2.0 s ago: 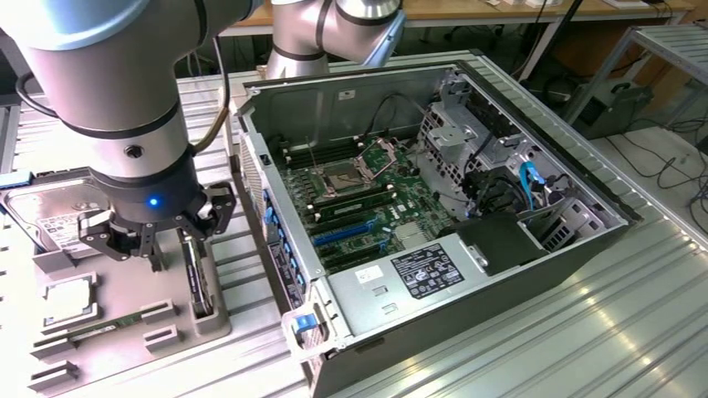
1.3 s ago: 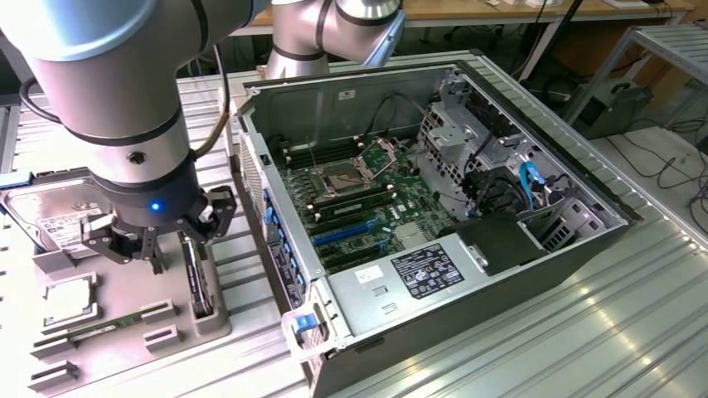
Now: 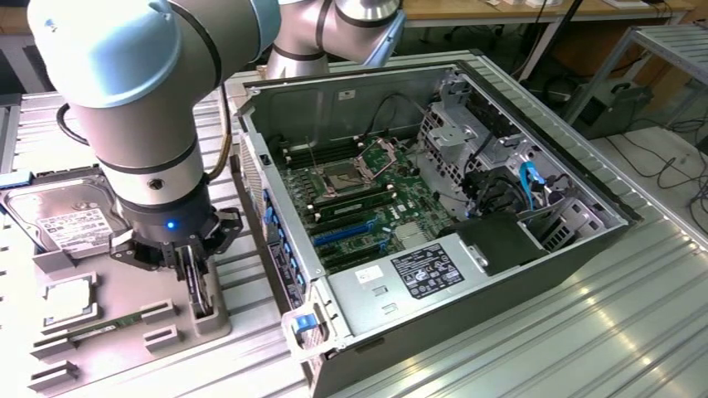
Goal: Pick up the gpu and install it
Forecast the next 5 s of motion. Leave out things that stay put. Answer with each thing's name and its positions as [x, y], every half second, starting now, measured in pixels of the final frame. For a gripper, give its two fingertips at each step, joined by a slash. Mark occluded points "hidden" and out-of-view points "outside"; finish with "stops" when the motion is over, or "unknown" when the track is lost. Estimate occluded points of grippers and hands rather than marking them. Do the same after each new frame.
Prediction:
graphics card: [197, 274] [197, 274] [197, 274] [197, 274] [197, 274] [197, 274] [196, 273] [192, 266] [188, 259] [185, 253] [182, 246]
gripper: [204, 270]/[182, 276] [206, 266]/[180, 273] [201, 268]/[186, 272] [201, 268]/[186, 272] [201, 268]/[186, 272] [201, 268]/[186, 272] [200, 266]/[186, 269] [198, 259]/[183, 263] [195, 250]/[180, 254] [193, 243]/[177, 247] [190, 236]/[174, 240]

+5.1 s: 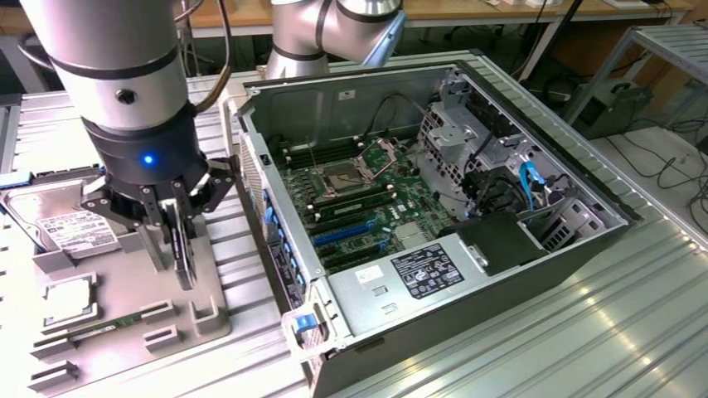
graphics card: [181, 244] [178, 236] [175, 228] [171, 220] [169, 212] [166, 203] [163, 195] [159, 186] [153, 170] [147, 153] [140, 136]
gripper: [190, 235]/[173, 238] [187, 227]/[170, 231] [185, 218]/[167, 222] [181, 207]/[162, 210] [177, 197]/[158, 200] [175, 187]/[155, 191] [171, 178]/[151, 181] [168, 168]/[147, 171] [164, 155]/[142, 158] [159, 140]/[136, 143] [154, 124]/[130, 127]

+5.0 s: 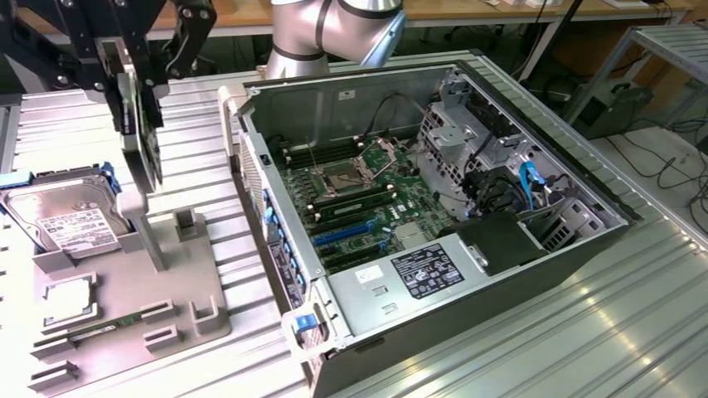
graphics card: [140, 136] [134, 117] [127, 98] [121, 79] [121, 79] [123, 83] [125, 86] [128, 87] [131, 87] [134, 87] [138, 87]
gripper: [154, 124]/[130, 127] [148, 104]/[122, 107] [141, 84]/[114, 87] [135, 65]/[107, 67] [134, 61]/[105, 63] [134, 61]/[105, 63] [138, 72]/[110, 74] [143, 74]/[115, 76] [146, 74]/[119, 77] stops

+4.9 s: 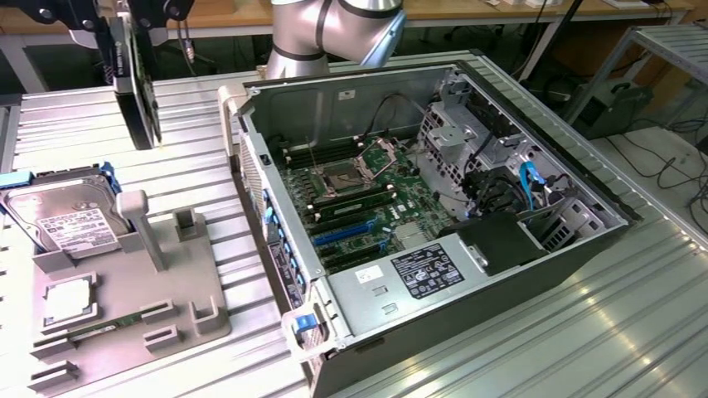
graphics card: [137, 87] [143, 87] [152, 85] [161, 84] [169, 83] [178, 82] [187, 80] [195, 79] [202, 78] [210, 78] [221, 77]
gripper: [150, 74]/[123, 77] [155, 74]/[128, 76] [163, 73]/[137, 75] [173, 72]/[146, 75] [180, 72]/[154, 74] [188, 71]/[163, 73] [197, 71]/[172, 73] [204, 70]/[179, 72] [211, 70]/[187, 72] [217, 69]/[194, 71] [228, 70]/[205, 72]

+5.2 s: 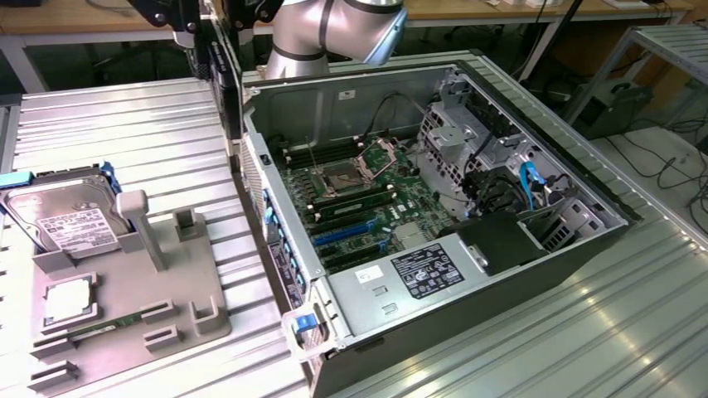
graphics card: [226, 77] [238, 79] [249, 80] [260, 82] [277, 84] [294, 85] [311, 87] [334, 90] [356, 93] [371, 97] [385, 100]
gripper: [230, 70]/[207, 72] [239, 72]/[216, 75] [250, 74]/[228, 76] [260, 75]/[239, 78] [268, 77]/[248, 80] [282, 78]/[263, 82] [308, 79]/[290, 83] [331, 80]/[314, 83] [352, 85]/[336, 88] [367, 91]/[352, 94] [383, 95]/[369, 98]

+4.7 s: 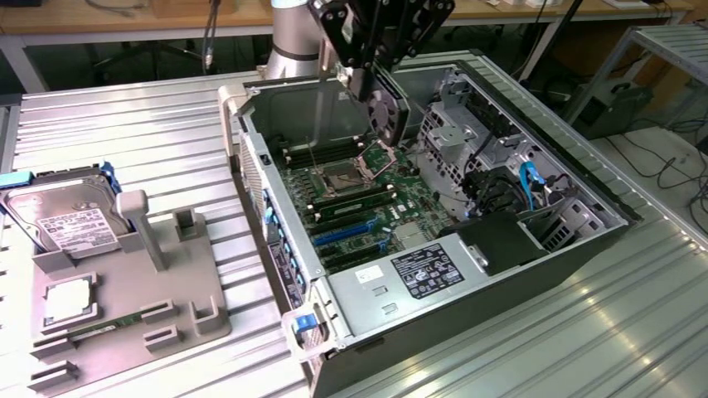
graphics card: [377, 98] [390, 101] [403, 103] [416, 104] stops
gripper: [374, 93]/[360, 96] [390, 97]/[376, 100] [407, 100]/[394, 103] [425, 102]/[413, 104] stops

